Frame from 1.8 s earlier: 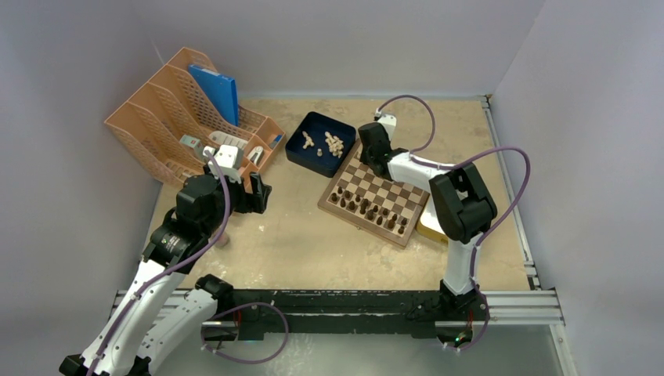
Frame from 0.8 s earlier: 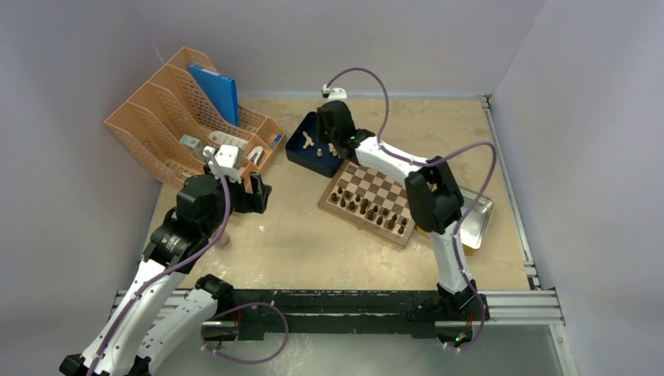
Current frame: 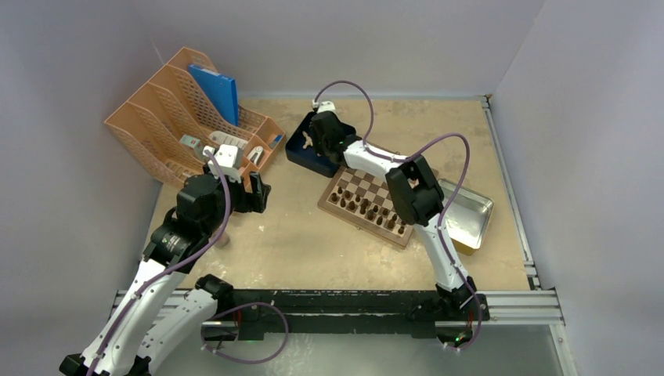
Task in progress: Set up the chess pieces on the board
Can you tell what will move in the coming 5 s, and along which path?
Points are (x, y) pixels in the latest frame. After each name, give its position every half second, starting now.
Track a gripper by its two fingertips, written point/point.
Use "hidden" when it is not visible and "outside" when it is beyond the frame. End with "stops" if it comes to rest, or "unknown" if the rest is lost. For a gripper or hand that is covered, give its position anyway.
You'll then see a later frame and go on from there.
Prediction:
robot's right gripper: (316, 144)/(323, 143) (316, 146)/(322, 145) (318, 149)/(321, 149) (320, 147)/(322, 147) (330, 136)/(332, 136) (381, 150)/(383, 150) (381, 156)/(383, 156) (381, 160)/(383, 160) stops

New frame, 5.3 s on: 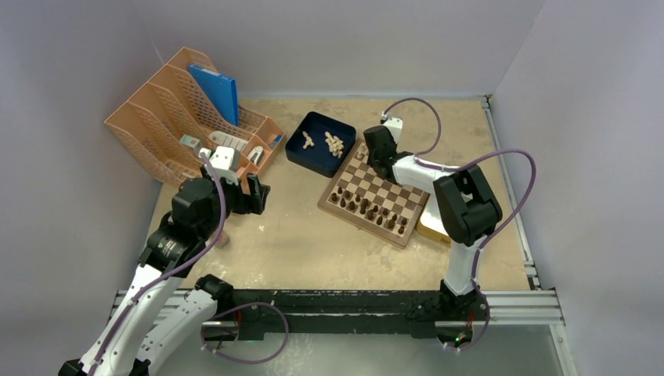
tall light wooden chess piece: (308, 139) (308, 139) (308, 139) (308, 139) hidden hidden hidden (325, 133) (320, 130) (316, 137) (321, 148)
robot's left gripper: (240, 180)/(268, 186) (240, 180)/(268, 186) (239, 180)/(268, 186) (239, 180)/(268, 185) (239, 179)/(267, 185) (239, 179)/(267, 185) (241, 180)/(268, 185) (268, 179)/(289, 181) (300, 173)/(313, 173) (299, 154)/(312, 153) (306, 133)/(318, 132)
robot's right gripper: (375, 156)/(380, 158) (374, 140)/(380, 142) (328, 125)/(334, 125) (308, 137)/(315, 135) (306, 141)/(313, 138) (310, 138)/(311, 137) (316, 130)/(318, 129) (327, 138)/(329, 137) (324, 136)/(326, 135) (320, 142)/(322, 142) (328, 151)/(329, 150)

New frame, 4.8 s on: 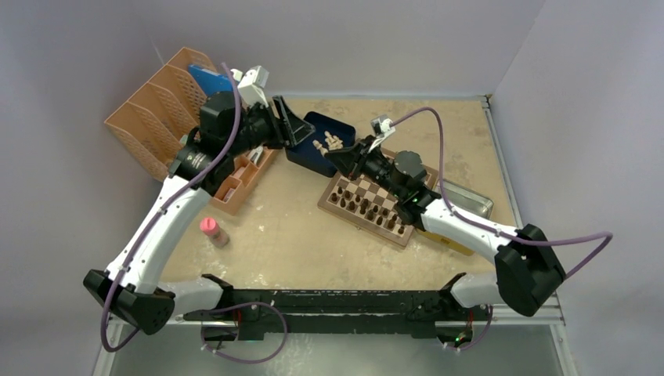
robot's left gripper: (300, 128)/(313, 127) (311, 140)/(321, 140) (314, 144)/(320, 144) (318, 148)/(321, 148) (311, 146)/(314, 145) stops

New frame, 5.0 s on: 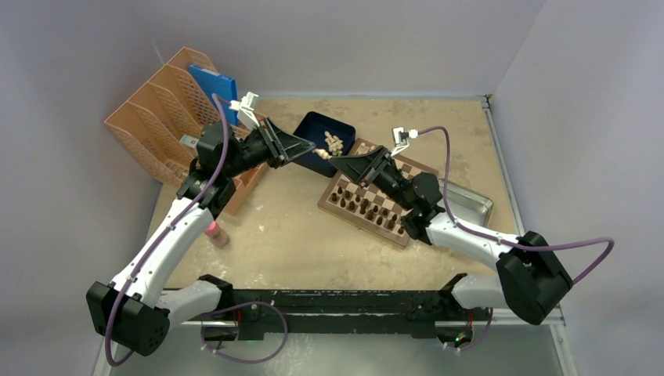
tall light wooden chess piece: (323, 154) (324, 155) (306, 167) (289, 180) (282, 190) (284, 192) (284, 192) (286, 192) (288, 193) (299, 185) (323, 166)
robot's left gripper: (312, 145)/(314, 144) (312, 145)/(313, 144) (297, 148)/(300, 147) (275, 162)/(279, 163) (279, 183)/(283, 184) (280, 185)/(283, 186) (280, 185)/(284, 187) (280, 185)/(284, 186) (284, 185)/(287, 186) (289, 180)/(292, 180) (320, 157)/(324, 158)
robot's right gripper: (330, 158)/(331, 158) (332, 158)/(332, 158) (335, 157)/(335, 157) (378, 131)/(380, 131) (393, 167)/(394, 167) (389, 166)/(391, 166) (386, 167)/(388, 167) (383, 169)/(389, 168) (389, 159)/(398, 159) (368, 145)/(378, 144) (384, 138)/(394, 139)

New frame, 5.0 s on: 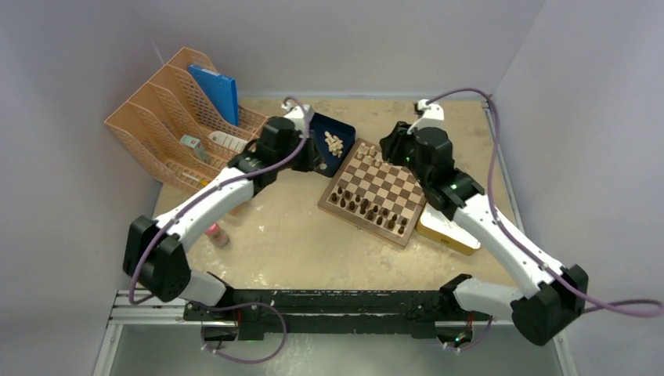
robot's left gripper: (318, 158)/(322, 158) (350, 153)/(354, 155) (361, 159)/(364, 161) (377, 140)/(380, 142) (383, 144)/(387, 146) (388, 147)/(391, 149) (385, 148)/(389, 151) stops
robot's right gripper: (382, 140)/(392, 140) (414, 124)/(425, 127) (420, 124)/(431, 127) (426, 124)/(438, 127) stops

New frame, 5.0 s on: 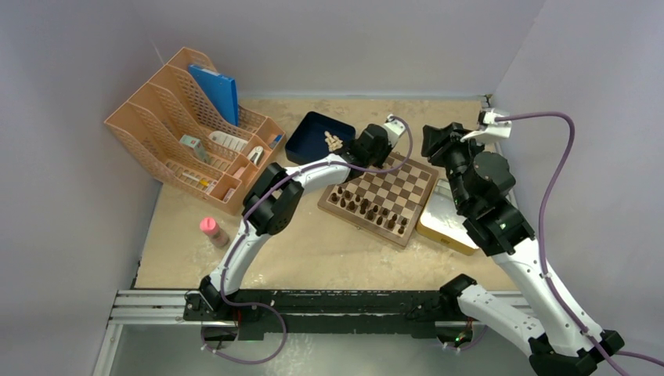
robot's left gripper: (382, 151)/(385, 153) (383, 152)/(386, 154) (380, 151)/(386, 156) (379, 145)/(390, 153) (344, 118)/(362, 121) (294, 144)/(315, 149) (270, 181)/(291, 189) (258, 177)/(281, 184) stops
robot's right gripper: (427, 125)/(440, 127) (426, 126)/(439, 129) (426, 126)/(439, 129) (423, 127)/(436, 129) (410, 127)/(423, 129) (371, 133)/(380, 134) (327, 125)/(336, 123) (322, 128)/(330, 126) (323, 137)/(330, 135) (324, 134)/(327, 133) (321, 120)/(324, 120)

